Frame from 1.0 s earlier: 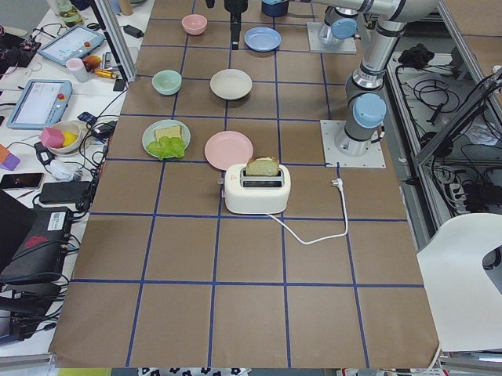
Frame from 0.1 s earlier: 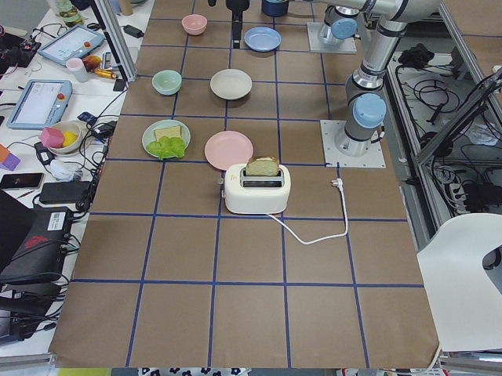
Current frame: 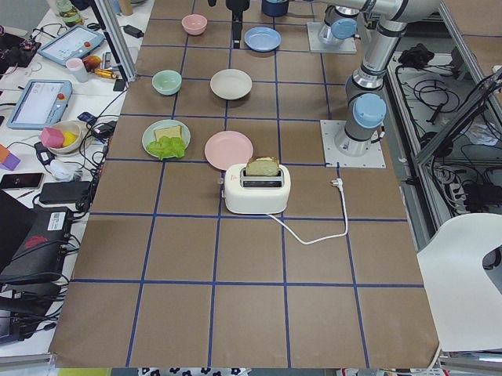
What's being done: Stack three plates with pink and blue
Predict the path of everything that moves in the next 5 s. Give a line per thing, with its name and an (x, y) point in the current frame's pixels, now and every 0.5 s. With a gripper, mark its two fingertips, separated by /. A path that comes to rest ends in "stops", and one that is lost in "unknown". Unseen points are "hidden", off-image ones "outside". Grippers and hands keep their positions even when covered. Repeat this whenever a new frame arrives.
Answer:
pink plate: (229, 150) (229, 150) (229, 150) (229, 150) (229, 150) (228, 145) (228, 131) (227, 118) (227, 105) (229, 95) (230, 84)
blue plate: (262, 39) (262, 39) (262, 39) (262, 39) (262, 39) (262, 39) hidden hidden hidden hidden (249, 22)
left gripper: (236, 49)/(236, 46) (230, 79)/(230, 76) (224, 109)/(224, 105) (223, 126)/(224, 121) (227, 133)/(227, 129) (229, 128)/(229, 125) (228, 115)/(228, 112) (227, 101)/(227, 99) (227, 89)/(227, 87) (229, 78)/(229, 76) (232, 68)/(232, 65)
right gripper: outside outside outside outside (247, 10)/(247, 7) (254, 24)/(254, 20) (257, 26)/(257, 23) (259, 28)/(259, 26) (260, 27)/(260, 25) (255, 20)/(255, 18) (250, 13)/(250, 10)

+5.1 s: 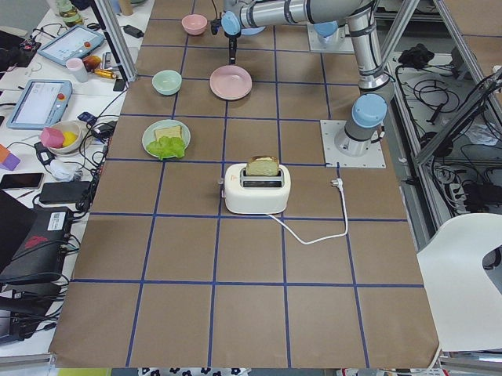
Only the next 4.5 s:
blue plate: (249, 22) (243, 23) (237, 34) (233, 51) (232, 64) (231, 73) (231, 76) (231, 80) stops
left gripper: (232, 67)/(232, 63) (222, 63)/(222, 59) (223, 61)/(223, 58) (231, 59)/(231, 56) (232, 57)/(232, 55) (231, 57)/(231, 54) (230, 58)/(230, 56) stops
right gripper: (249, 12)/(249, 9) (243, 12)/(243, 9) (238, 21)/(238, 19) (235, 37)/(235, 35) (234, 49)/(234, 47) (234, 56)/(234, 53) outside outside outside outside

